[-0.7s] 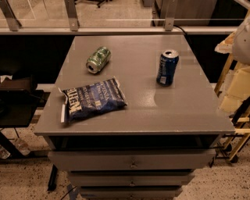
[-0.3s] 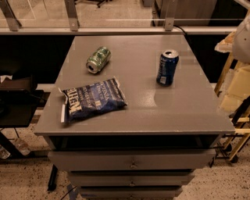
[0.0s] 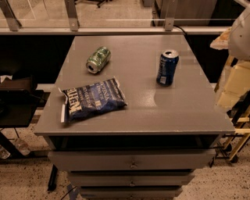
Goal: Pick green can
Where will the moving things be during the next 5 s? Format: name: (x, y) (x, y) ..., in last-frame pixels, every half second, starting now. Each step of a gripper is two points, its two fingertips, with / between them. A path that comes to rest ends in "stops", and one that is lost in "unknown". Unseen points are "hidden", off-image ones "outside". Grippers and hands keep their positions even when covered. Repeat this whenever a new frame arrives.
robot gripper: (210, 46)/(218, 110) (177, 29)/(201, 91) (160, 20)/(190, 81) (150, 15)/(183, 75) (118, 5)/(157, 61) (113, 4)/(152, 61) (100, 9)/(143, 59) (87, 18)/(133, 59) (81, 28)/(128, 60) (76, 36)/(122, 61) (75, 41)/(119, 62)

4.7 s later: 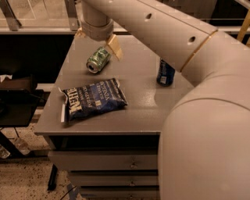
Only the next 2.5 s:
green soda can: (98, 60) (98, 60) (98, 60) (98, 59) (99, 56) (99, 54)
robot gripper: (75, 37)/(120, 61) (75, 43)/(119, 63) (75, 48)/(117, 65) (76, 52)/(115, 67) (81, 54)/(110, 66) (85, 56)/(105, 65)

